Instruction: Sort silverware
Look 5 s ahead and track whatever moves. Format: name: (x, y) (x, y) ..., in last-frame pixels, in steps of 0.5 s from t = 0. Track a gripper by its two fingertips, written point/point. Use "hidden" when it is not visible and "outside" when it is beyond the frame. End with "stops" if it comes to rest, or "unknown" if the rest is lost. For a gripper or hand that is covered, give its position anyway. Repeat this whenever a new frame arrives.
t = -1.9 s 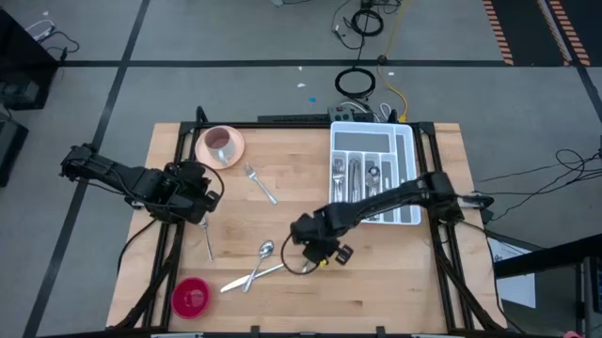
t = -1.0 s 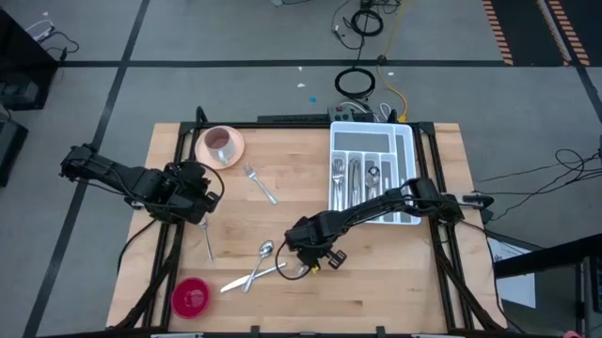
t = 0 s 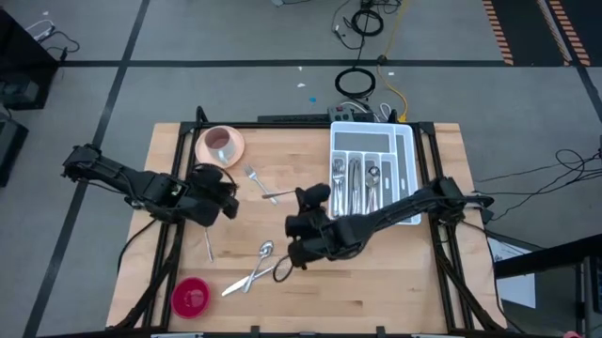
silver spoon: (292, 192) (311, 192) (332, 192) (350, 175) (324, 212) (323, 259) (322, 253) (312, 239) (304, 229) (301, 224) (303, 217)
robot's left gripper: (236, 185)/(238, 186) (271, 191)/(271, 193) (288, 190)/(287, 192) (318, 183)/(316, 184) (310, 172)/(307, 172) (291, 197)/(286, 196) (312, 198)/(308, 198) (308, 204)/(298, 205) (311, 206)/(296, 208) (303, 210)/(302, 210) (304, 208)/(303, 209)
robot's right gripper: (298, 188)/(298, 188) (317, 187)/(317, 187) (334, 188)/(334, 188) (355, 172)/(355, 172) (324, 212)/(324, 212) (320, 248)/(320, 248) (321, 245)/(321, 245) (311, 230)/(311, 230) (304, 222)/(304, 222) stops

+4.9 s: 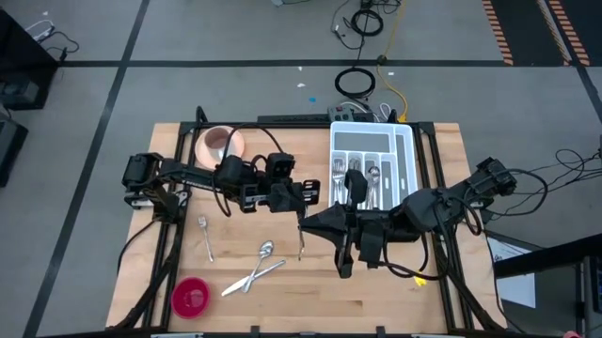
silver spoon: (301, 220) (309, 205) (313, 207) (324, 213) (324, 224) (312, 238) (300, 237) (304, 233) (307, 231) (304, 234) (302, 236)
robot's left gripper: (304, 208)/(303, 209) (308, 203)/(307, 203) (309, 195)/(308, 195) (321, 197)/(321, 197) (314, 203)/(314, 203) (308, 213)/(308, 213) (293, 211)/(293, 211) (297, 204)/(296, 205) (299, 206)/(299, 207) stops
robot's right gripper: (301, 222)/(301, 222) (304, 202)/(305, 198) (315, 202)/(324, 178) (358, 204)/(367, 180) (355, 201)/(364, 195) (334, 210)/(345, 204) (350, 209)/(349, 195) (380, 179)/(380, 173) (346, 197)/(346, 195) (317, 210)/(318, 208) (303, 212)/(303, 211)

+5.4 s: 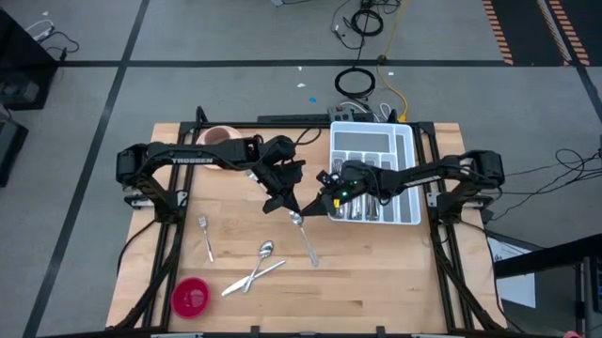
silver spoon: (303, 236) (306, 235) (306, 233) (306, 231) (303, 217) (309, 200) (331, 188) (357, 178) (378, 172) (378, 181) (374, 184)
robot's left gripper: (298, 211)/(298, 211) (299, 210)/(299, 210) (300, 207)/(300, 208) (304, 199)/(302, 208) (299, 176)/(299, 186) (288, 169)/(289, 180) stops
robot's right gripper: (300, 213)/(300, 212) (296, 214)/(296, 213) (296, 213)/(296, 213) (296, 212)/(296, 212) (296, 204)/(296, 204) (301, 182)/(301, 182) (323, 176)/(323, 176) (356, 166)/(356, 166) (381, 156)/(381, 156) (379, 169)/(379, 169) (375, 170)/(375, 170)

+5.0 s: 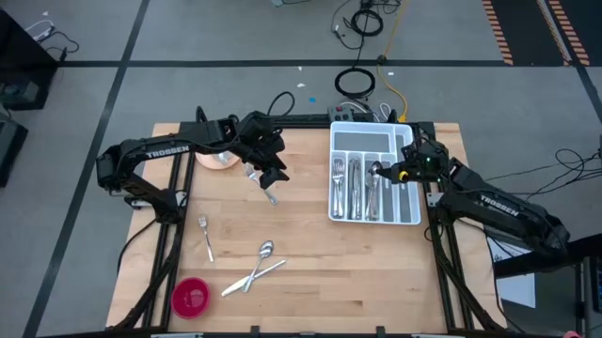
robot's left gripper: (286, 168)/(288, 179) (286, 168)/(288, 178) (287, 167)/(290, 177) (287, 166)/(290, 177) (287, 166)/(290, 176) (287, 166)/(290, 176) (287, 166)/(290, 176) (287, 166)/(289, 176) (282, 170)/(284, 180) (247, 200)/(254, 210) (243, 225)/(254, 231)
robot's right gripper: (375, 170)/(375, 170) (377, 169)/(377, 169) (375, 172)/(375, 172) (373, 175)/(373, 175) (373, 174)/(373, 174) (372, 174)/(375, 174) (372, 173)/(375, 173) (377, 175)/(380, 175) (388, 164)/(392, 163) (388, 150)/(392, 149) (386, 150)/(390, 149)

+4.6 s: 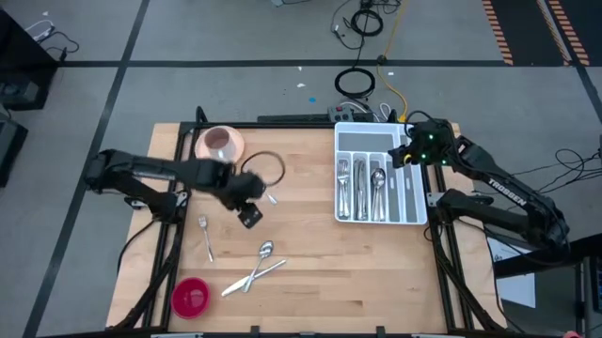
silver spoon: (260, 262) (260, 262) (260, 262) (260, 262) (259, 262) (258, 261) (271, 249) (288, 233) (308, 230) (279, 220) (289, 225)
silver table knife: (252, 278) (252, 278) (252, 278) (252, 278) (252, 278) (253, 277) (257, 275) (262, 273) stops
robot's left gripper: (245, 204)/(253, 214) (247, 231)/(258, 236) (253, 254)/(264, 257) (255, 258)/(267, 261) (254, 257)/(263, 260) (259, 257)/(259, 257) (264, 254)/(264, 254) (287, 236)/(287, 236) (311, 230)/(311, 230) (268, 216)/(268, 216) (292, 219)/(292, 219)
robot's right gripper: (388, 151)/(392, 150) (385, 150)/(389, 149) (385, 150)/(389, 149) (385, 151)/(389, 149) (385, 151)/(389, 150) (385, 151)/(389, 150) (385, 151)/(389, 150) (383, 154)/(387, 153) (372, 156)/(375, 154) (369, 152)/(368, 146) (356, 162)/(355, 153)

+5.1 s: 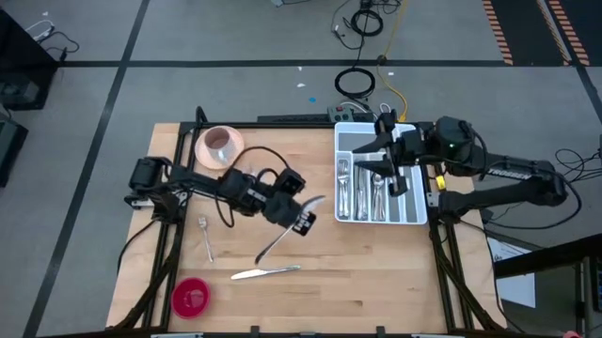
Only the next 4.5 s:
silver spoon: (293, 226) (291, 230) (292, 223) (293, 216) stops
robot's left gripper: (295, 224)/(295, 224) (293, 230)/(293, 230) (292, 228)/(292, 228) (295, 215)/(295, 215) (295, 215)/(295, 215) (295, 214)/(295, 214) (296, 213)/(296, 213) (296, 213)/(296, 213) (297, 213)/(297, 213) (309, 211)/(296, 208)
robot's right gripper: (354, 161)/(352, 151) (330, 182)/(325, 166) (332, 205)/(326, 188) (326, 200)/(321, 183) (321, 197)/(317, 181) (323, 196)/(319, 181) (313, 199)/(310, 185) (314, 193)/(312, 185) (312, 190)/(312, 190) (312, 192)/(312, 192)

